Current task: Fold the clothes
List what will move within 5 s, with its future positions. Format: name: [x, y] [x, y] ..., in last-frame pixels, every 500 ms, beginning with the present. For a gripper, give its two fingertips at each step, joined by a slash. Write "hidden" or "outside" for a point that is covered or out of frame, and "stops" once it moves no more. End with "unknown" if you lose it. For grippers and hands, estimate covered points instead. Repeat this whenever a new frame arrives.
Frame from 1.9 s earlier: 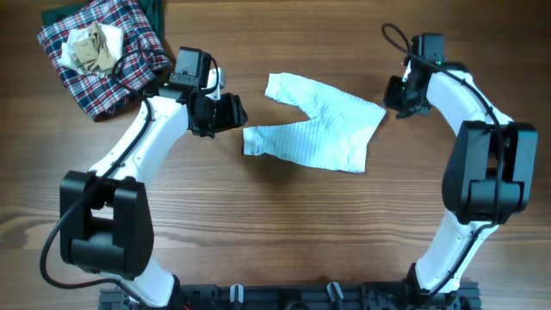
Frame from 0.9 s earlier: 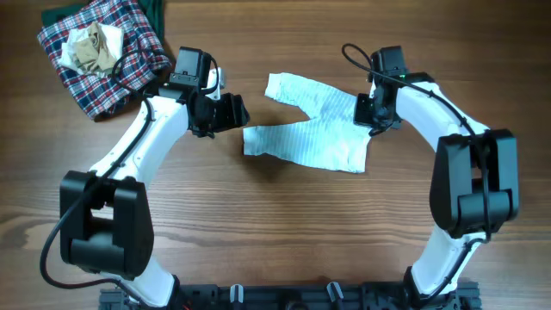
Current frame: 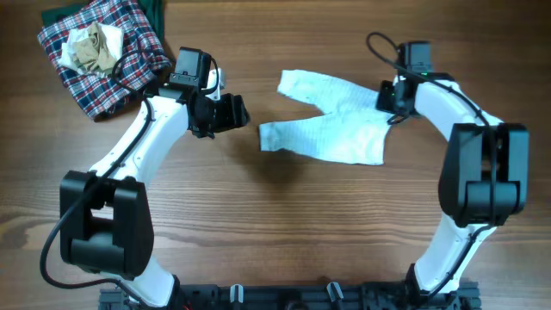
light blue striped baby pants: [338, 121] [352, 119] [356, 119] [356, 119] [356, 119] [359, 121] [363, 123] [370, 127] [375, 131] stops
robot's left gripper: [222, 125]/[248, 119] [236, 109]/[263, 108] [285, 67]/[309, 75] [299, 71]/[303, 73] [314, 85]/[314, 85] [303, 89]/[303, 89] [298, 86]/[302, 87] [311, 83]/[319, 85] [328, 87]/[334, 89] [322, 93]/[329, 96] [311, 92]/[321, 95]
robot's right gripper: [393, 104]/[394, 104] [381, 88]/[407, 96] [367, 107]/[392, 117] [361, 144]/[361, 144] [367, 147]/[367, 148] [370, 159]/[370, 159] [393, 167]/[393, 167] [401, 166]/[403, 167] [400, 166]/[404, 168] [379, 154]/[414, 172] [379, 154]/[414, 172]

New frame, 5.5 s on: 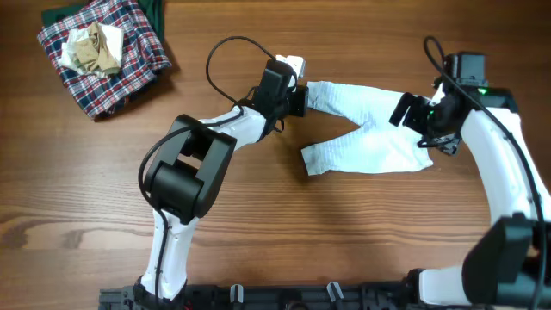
light blue striped baby pants: [375, 131] [375, 131] [375, 131] [374, 130] [343, 122] [311, 113] [293, 108] stops
robot's left gripper: [304, 92]/[304, 92] [279, 87]/[279, 87] [324, 99]/[325, 99] [315, 100]/[317, 101] [265, 89]/[268, 89] [237, 90]/[248, 90] [226, 94]/[253, 93] [223, 153]/[251, 146] [234, 171]/[260, 163] [241, 168]/[267, 159] [243, 165]/[268, 155]
robot's right gripper: [393, 118]/[429, 139] [397, 115]/[435, 136] [397, 117]/[434, 139] [397, 119]/[434, 140] [397, 119]/[434, 139] [397, 116]/[435, 136] [394, 109]/[431, 128] [355, 114]/[385, 123] [337, 106]/[367, 109] [332, 116]/[361, 118] [330, 120]/[356, 122]

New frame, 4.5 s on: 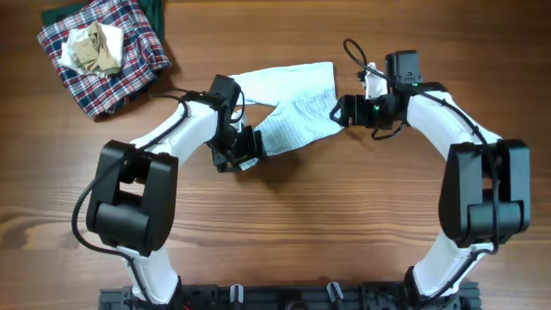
light blue striped baby pants: [293, 108] [293, 108] [293, 108] [292, 107] [296, 112] [303, 126] [301, 120] [299, 114] [296, 113] stops
robot's left gripper: [241, 168]/[267, 159] [243, 165]/[268, 155] [243, 165]/[268, 155] [252, 162]/[257, 160] [248, 166]/[248, 166] [243, 177]/[243, 177] [244, 155]/[244, 155] [245, 128]/[246, 127] [244, 113]/[249, 112] [239, 137]/[251, 135] [253, 158]/[275, 150]
robot's right gripper: [332, 116]/[361, 118] [330, 120]/[356, 122] [328, 121]/[348, 123] [339, 121]/[342, 121] [347, 129]/[348, 129] [363, 144]/[364, 144] [366, 129]/[367, 129] [360, 115]/[360, 115] [355, 104]/[356, 104] [361, 103]/[361, 103] [361, 101]/[362, 102]

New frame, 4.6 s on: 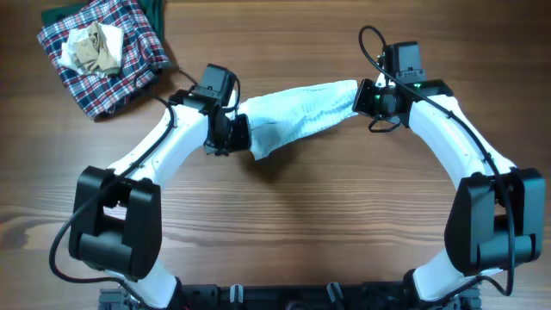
light blue striped baby pants: [294, 113] [294, 113] [294, 113] [295, 112] [298, 110] [300, 107] [299, 107] [298, 108] [296, 105] stops
robot's left gripper: [236, 148]/[250, 145] [259, 158]/[280, 150] [256, 159]/[277, 149] [253, 159]/[273, 149] [265, 150]/[265, 150] [269, 134]/[269, 134] [258, 117]/[262, 115] [242, 114]/[245, 113] [252, 122]/[260, 120] [281, 137]/[295, 136] [261, 135]/[284, 143]
robot's right gripper: [361, 103]/[361, 103] [362, 101]/[362, 102] [362, 104]/[362, 104] [362, 105]/[362, 106] [362, 102]/[362, 102] [360, 96]/[361, 97] [356, 88]/[356, 88] [345, 85]/[345, 85] [333, 67]/[342, 76] [328, 62]/[347, 78] [372, 77]/[389, 95]

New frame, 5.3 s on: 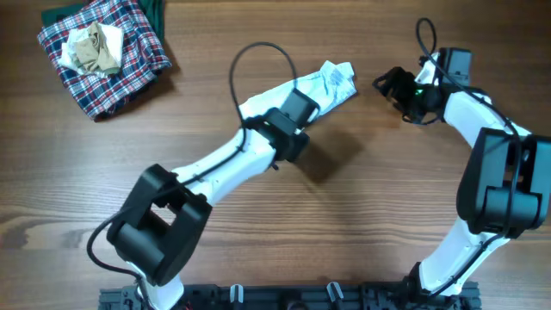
light blue striped baby pants: [296, 102] [296, 102] [296, 101] [296, 100] [296, 99] [295, 97] [294, 95] [293, 92] [293, 90] [289, 89] [286, 88]
robot's left gripper: [274, 124]/[294, 140] [273, 124]/[290, 141] [276, 134]/[291, 151] [273, 127]/[287, 143] [272, 133]/[273, 134] [276, 126]/[277, 126] [266, 112]/[266, 112] [264, 99]/[264, 99] [252, 93]/[254, 94] [225, 82]/[238, 88] [204, 70]/[228, 77]
robot's right gripper: [376, 84]/[397, 103] [386, 89]/[408, 108] [386, 89]/[408, 107] [386, 89]/[408, 107] [386, 89]/[408, 107] [386, 90]/[408, 109] [385, 93]/[408, 113] [386, 97]/[410, 116] [386, 99]/[410, 117] [386, 101]/[410, 120] [368, 107]/[392, 120]

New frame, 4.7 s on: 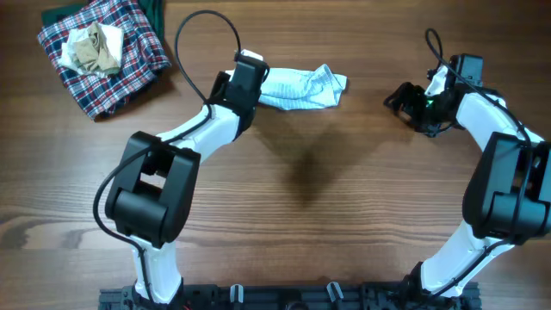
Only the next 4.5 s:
robot's left gripper: [222, 79]/[240, 86] [192, 69]/[218, 75] [186, 74]/[217, 78] [229, 99]/[261, 108] [256, 92]/[260, 93] [263, 84]/[263, 84] [248, 83]/[249, 83] [260, 89]/[260, 89] stops
robot's right gripper: [386, 104]/[409, 121] [351, 110]/[376, 120] [343, 99]/[369, 107] [344, 110]/[370, 118] [332, 79]/[332, 79] [287, 87]/[287, 87] [292, 88]/[293, 88] [292, 97]/[292, 97] [295, 95]/[295, 95] [290, 101]/[290, 101]

